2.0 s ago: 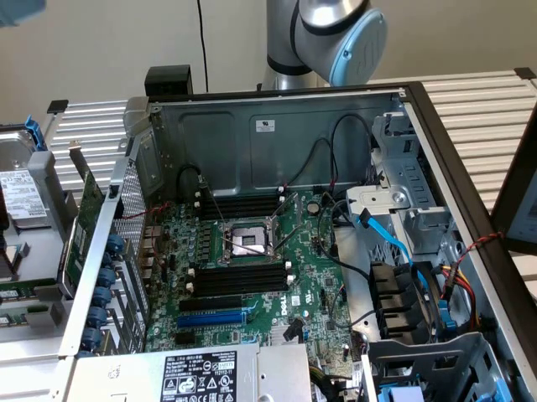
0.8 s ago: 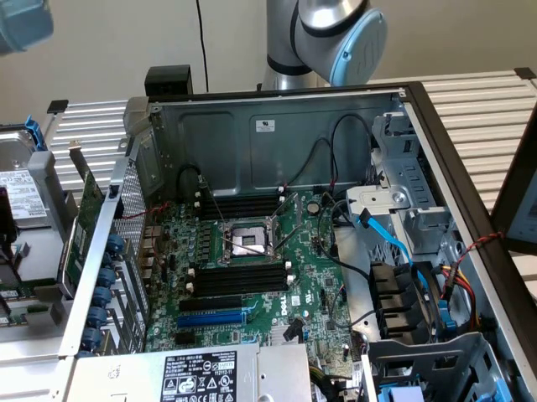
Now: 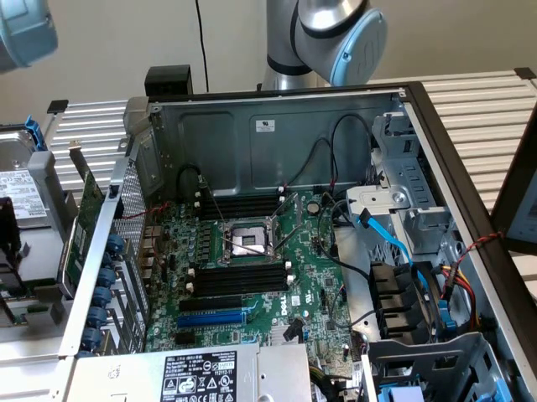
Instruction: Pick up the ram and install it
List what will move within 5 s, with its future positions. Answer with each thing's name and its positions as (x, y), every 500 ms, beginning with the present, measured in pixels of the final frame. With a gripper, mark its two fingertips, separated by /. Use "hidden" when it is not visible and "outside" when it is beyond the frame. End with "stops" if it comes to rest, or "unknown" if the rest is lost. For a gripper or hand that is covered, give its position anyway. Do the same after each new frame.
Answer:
black robot gripper: (12, 323)/(23, 296) (14, 325)/(24, 301) (17, 323)/(23, 309) (18, 319)/(19, 314) (10, 307)/(10, 302) (2, 295)/(2, 290) outside outside outside outside outside

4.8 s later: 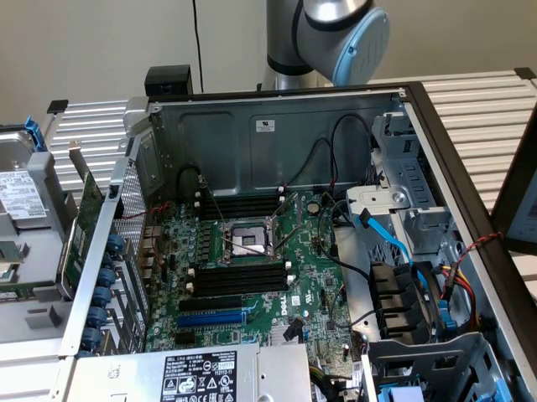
black robot gripper: outside outside outside outside outside (1, 197)/(1, 193) (7, 195)/(8, 191) (12, 193)/(14, 188) (17, 190)/(20, 186) (24, 188)/(27, 184) (33, 184)/(36, 180)

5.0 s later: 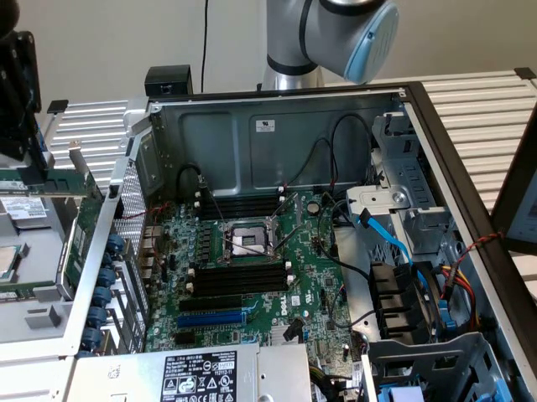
green RAM stick: (17, 182) (22, 170) (31, 162) (42, 157) (54, 155) (66, 154) (82, 153) (106, 152) (129, 154) (152, 157) (174, 159)
black robot gripper: (33, 184)/(36, 180) (37, 172)/(41, 168) (46, 164)/(50, 160) (58, 159)/(61, 155) (70, 158)/(73, 153) (82, 156)/(85, 152) (99, 154)/(102, 150) (122, 153)/(125, 149) (147, 155)/(149, 150) (170, 157)/(172, 153) (191, 158)/(193, 154)

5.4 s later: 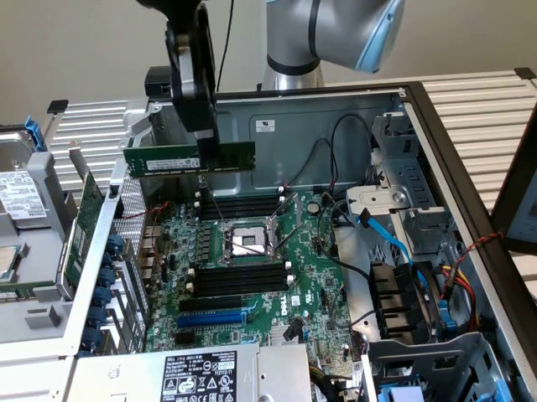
green RAM stick: (190, 160) (204, 151) (215, 143) (219, 139) (222, 136) (226, 133) (229, 130) (230, 132) (231, 137) (232, 142) (232, 147)
black robot gripper: (208, 159)/(209, 155) (221, 150)/(222, 146) (232, 142)/(233, 137) (235, 138)/(236, 134) (239, 134)/(239, 130) (242, 131)/(243, 127) (245, 127)/(246, 123) (246, 130)/(247, 126) (247, 135)/(248, 131) (248, 140)/(248, 136) (248, 145)/(248, 140)

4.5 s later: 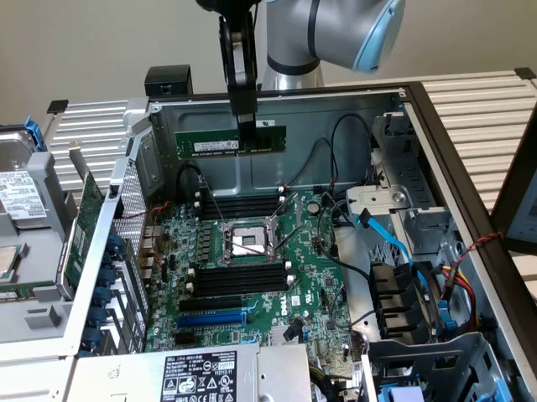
green RAM stick: (232, 142) (232, 147) (232, 150) (232, 153) (232, 158) (232, 162) (233, 170) (233, 177) (234, 183) (234, 189) (234, 193)
black robot gripper: (248, 140)/(248, 136) (248, 145)/(248, 140) (248, 148)/(248, 144) (247, 151)/(248, 147) (247, 156)/(248, 151) (248, 161)/(248, 157) (248, 168)/(249, 164) (248, 175)/(249, 171) (248, 181)/(249, 177) (248, 188)/(249, 183) (249, 191)/(250, 187)

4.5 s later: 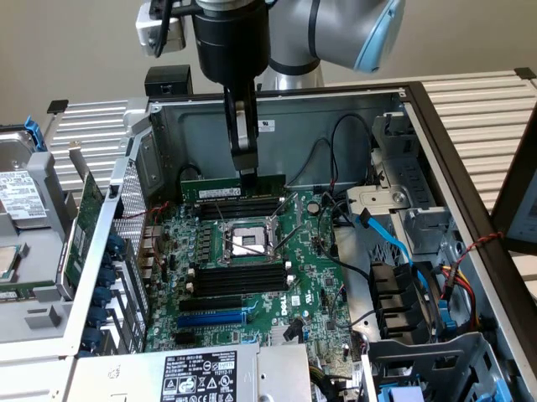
green RAM stick: (234, 189) (234, 193) (235, 196) (235, 199) (235, 204) (236, 210) (237, 215) (237, 221) (238, 226) (239, 233) (239, 239)
black robot gripper: (248, 188)/(249, 183) (249, 191)/(250, 187) (249, 194)/(250, 190) (250, 198)/(251, 194) (250, 203)/(251, 199) (251, 208)/(252, 204) (251, 214)/(252, 209) (252, 219)/(252, 215) (252, 224)/(253, 220) (252, 231)/(253, 227) (253, 237)/(254, 233)

